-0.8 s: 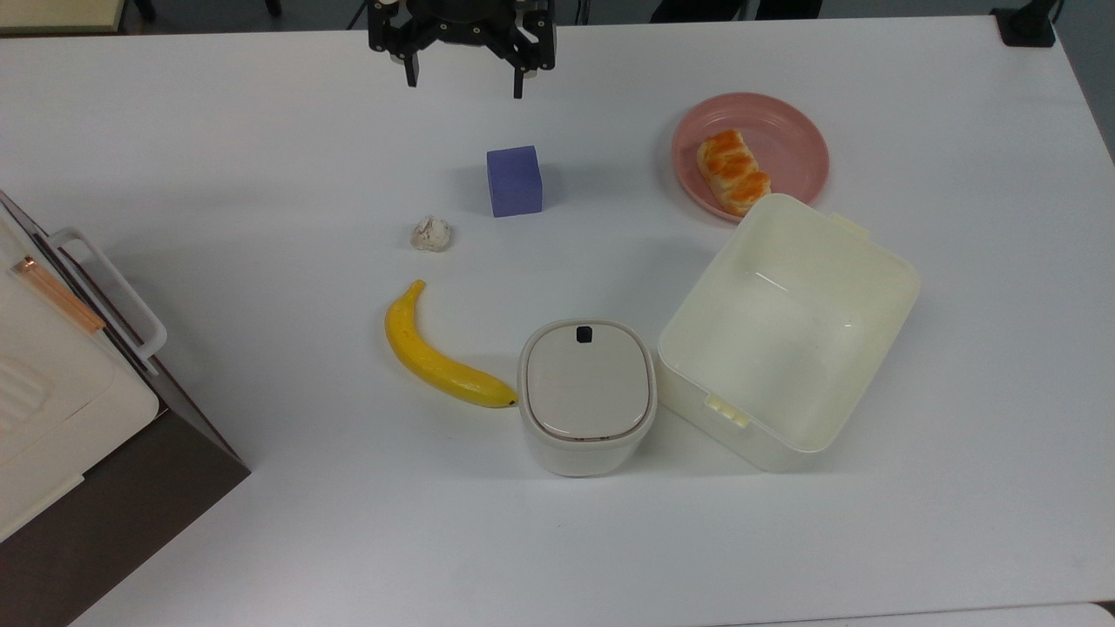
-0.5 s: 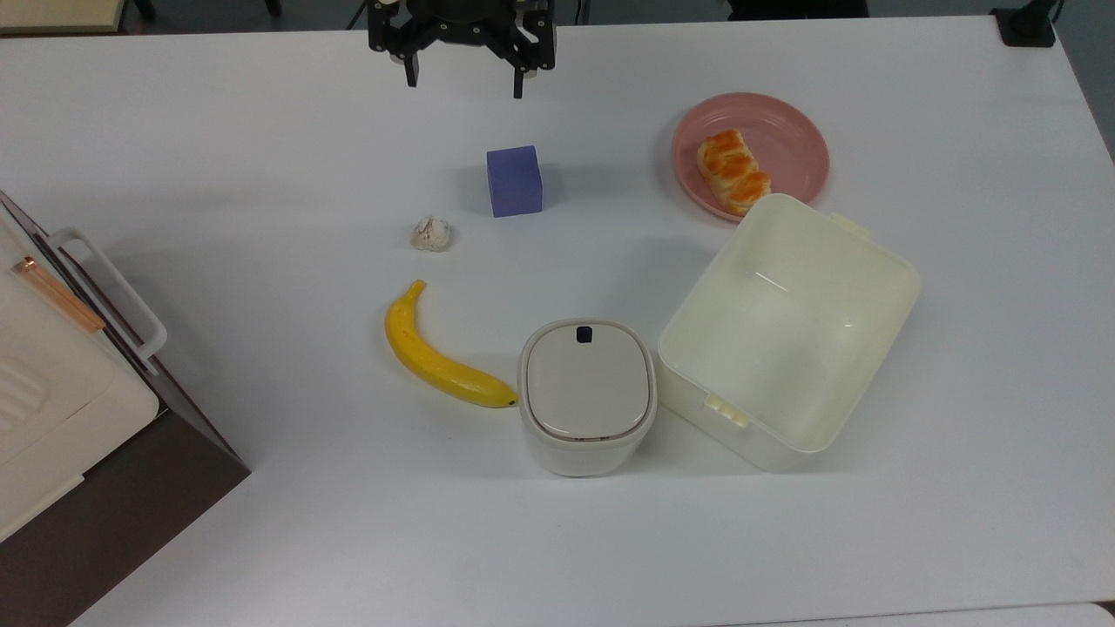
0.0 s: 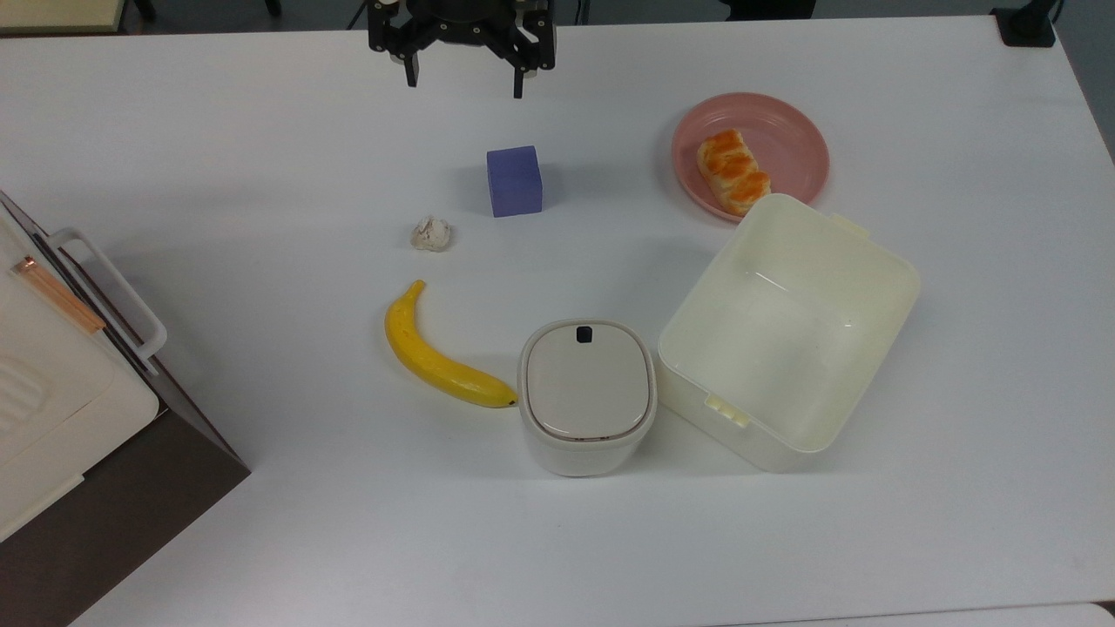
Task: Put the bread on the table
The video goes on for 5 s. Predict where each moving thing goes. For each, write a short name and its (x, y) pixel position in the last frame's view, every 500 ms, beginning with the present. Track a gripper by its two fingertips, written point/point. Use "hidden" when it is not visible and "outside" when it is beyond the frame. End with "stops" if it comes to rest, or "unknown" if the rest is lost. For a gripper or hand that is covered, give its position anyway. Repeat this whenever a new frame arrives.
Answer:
gripper: (417, 80)/(513, 91) (421, 81)/(517, 91) (571, 103)/(661, 95) (700, 131)/(776, 117) (712, 158)/(780, 146) (714, 191)/(766, 184) (659, 167)/(713, 161) (674, 159)/(739, 149) (706, 164)/(766, 154) (721, 170)/(763, 162) (725, 161)/(761, 153)

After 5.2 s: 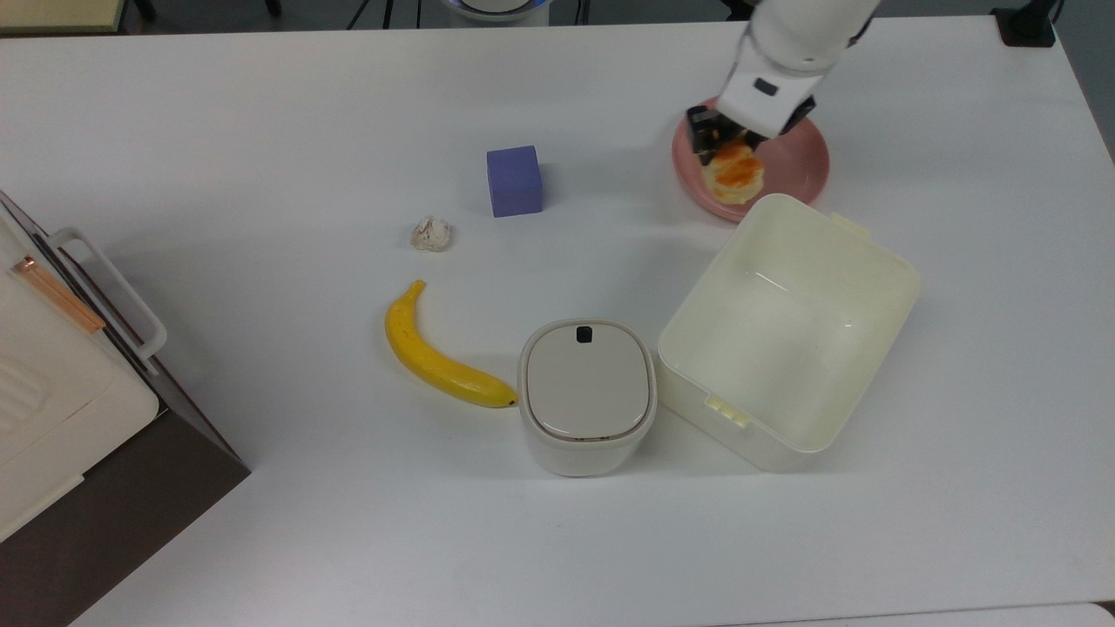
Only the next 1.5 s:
golden bread roll: (730, 162) (595, 207) (572, 221) (568, 223)
gripper: (707, 157)/(746, 148) (568, 199)/(615, 191) (536, 194)/(612, 184) (455, 119)/(546, 119)

